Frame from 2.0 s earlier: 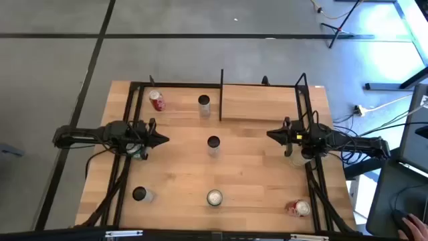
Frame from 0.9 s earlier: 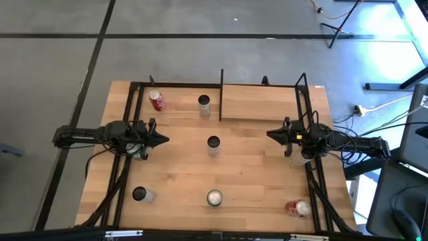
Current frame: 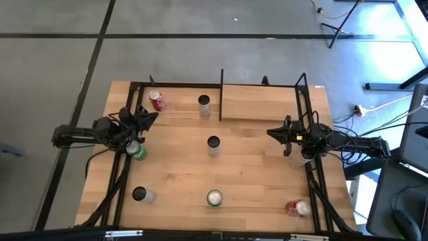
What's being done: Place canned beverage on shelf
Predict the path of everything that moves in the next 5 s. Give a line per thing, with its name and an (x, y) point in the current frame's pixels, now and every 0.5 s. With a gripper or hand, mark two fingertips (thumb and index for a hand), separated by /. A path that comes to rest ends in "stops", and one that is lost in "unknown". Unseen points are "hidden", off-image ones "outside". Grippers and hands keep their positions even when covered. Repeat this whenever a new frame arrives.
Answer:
slim silver can with black top: (213, 146) (213, 146) (213, 146) (213, 146) (213, 146) (213, 146) (213, 146) (213, 146) (218, 132) (225, 101) (228, 88)
robot's left gripper: (158, 113)/(158, 114) (169, 107)/(169, 107) (185, 98)/(186, 99) (206, 102)/(209, 112) (218, 116)/(221, 129) (216, 135)/(218, 147) (214, 137)/(217, 149) (215, 140)/(217, 151) (221, 124)/(222, 134) (223, 87)/(225, 97) (228, 75)/(230, 84)
robot's right gripper: (267, 132)/(267, 131) (267, 131)/(267, 130) (277, 117)/(277, 117) (278, 117)/(278, 116) (274, 122)/(274, 121) (274, 122)/(274, 122) (273, 123)/(273, 122) (273, 124)/(273, 123) (277, 121)/(277, 120) (273, 116)/(273, 115) (273, 102)/(274, 101)

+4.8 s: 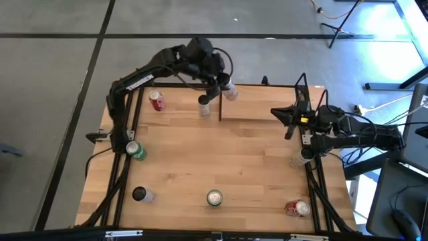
slim silver can with black top: (227, 87) (228, 89) (229, 90) (229, 92) (229, 94) stops
hand on the left: outside outside (208, 239)/(206, 232) (209, 239)/(207, 229) (209, 238)/(209, 227) (210, 237)/(211, 225) (211, 237)/(212, 224) (210, 239)/(210, 229) outside outside outside
robot's left gripper: (226, 77)/(228, 87) (230, 78)/(232, 87) (231, 83)/(233, 91) (233, 89)/(233, 97) (231, 88)/(232, 97) (232, 88)/(232, 97) (233, 90)/(233, 102) (234, 82)/(234, 95) (226, 90)/(226, 103) (213, 108)/(214, 121) (186, 100)/(191, 115)
robot's right gripper: (271, 110)/(271, 109) (274, 100)/(275, 99) (271, 101)/(272, 100) (269, 103)/(270, 102) (269, 103)/(270, 102) (269, 103)/(270, 102) (270, 102)/(271, 102) (270, 102)/(271, 101) (265, 107)/(270, 101) stops

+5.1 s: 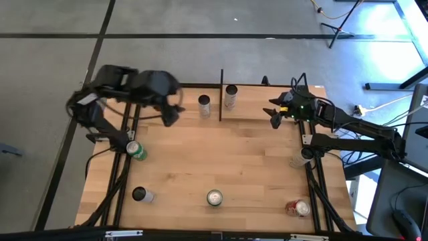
slim silver can with black top: (143, 195) (143, 195) (143, 195) (143, 195) hidden hidden hidden (155, 172) (190, 143) hidden hidden
robot's left gripper: (177, 95)/(184, 109) (164, 114)/(171, 128) (146, 159)/(157, 168) (132, 189)/(148, 190) (133, 194)/(149, 196) (130, 192)/(146, 195) (136, 194)/(148, 198) (168, 165)/(174, 173) (201, 135)/(200, 145) (203, 140)/(200, 149) (206, 143)/(202, 156)
robot's right gripper: (263, 109)/(269, 101) (256, 112)/(260, 105) (244, 129)/(245, 120) (247, 138)/(247, 127) (247, 138)/(247, 128) (247, 138)/(247, 128) (247, 138)/(247, 127) (246, 136)/(247, 126) (248, 133)/(251, 125) (251, 136)/(255, 128) (249, 136)/(253, 129)

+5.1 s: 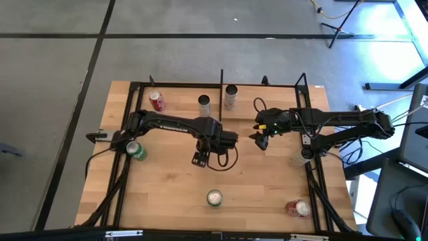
slim silver can with black top: hidden (203, 149) (203, 149) (203, 149) (203, 149) (203, 149) (210, 141) (230, 122) (232, 109) stops
robot's left gripper: (207, 144)/(203, 156) (203, 133)/(200, 148) (186, 141)/(189, 155) (191, 143)/(197, 154) (188, 135)/(195, 145) (188, 134)/(195, 144) (189, 140)/(195, 150) stops
robot's right gripper: (249, 136)/(253, 129) (236, 134)/(239, 125) (218, 145)/(217, 134) (204, 149)/(203, 135) (202, 152)/(201, 139) (199, 153)/(198, 140) (200, 143)/(200, 133) (226, 125)/(229, 115) (227, 103)/(233, 96) stops

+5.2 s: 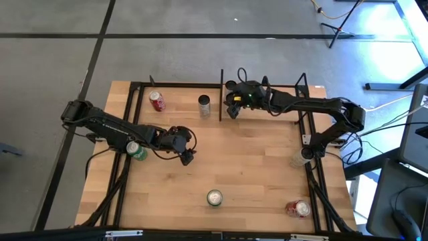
slim silver can with black top: (204, 106) (204, 106) (204, 106) (204, 106) (204, 106) (204, 106) (204, 106) (215, 119) (225, 132) (232, 140) (232, 141)
robot's left gripper: (190, 142)/(196, 152) (190, 142)/(196, 152) (191, 142)/(197, 152) (195, 140)/(201, 150) (198, 102)/(205, 112) (203, 94)/(207, 105) (204, 99)/(208, 108) (205, 105)/(208, 113) (225, 130)/(227, 138) (232, 132)/(235, 141) (233, 132)/(236, 144)
robot's right gripper: (225, 100)/(231, 94) (222, 102)/(230, 93) (226, 99)/(233, 90) (243, 94)/(250, 84) (258, 103)/(264, 93) (257, 108)/(263, 98) (258, 109)/(264, 98) (258, 108)/(264, 99) (249, 124)/(253, 113) (248, 132)/(251, 121) (247, 132)/(250, 121)

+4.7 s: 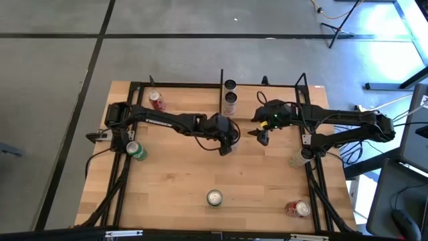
slim silver can with black top: (232, 141) (232, 141) (232, 141) (231, 143) (233, 141) (232, 142) (238, 137) (249, 112) (250, 94) (246, 94) (244, 95)
robot's left gripper: (232, 131)/(235, 142) (230, 130)/(233, 143) (202, 129)/(206, 141) (203, 132)/(206, 145) stops
robot's right gripper: (248, 132)/(251, 122) (244, 134)/(246, 123) (230, 140)/(232, 129) (228, 142)/(231, 130) (229, 141)/(231, 129) (229, 146)/(232, 132) (229, 142)/(232, 133) (249, 110)/(253, 101) (247, 92)/(250, 85) (241, 96)/(243, 88) (241, 96)/(242, 89)

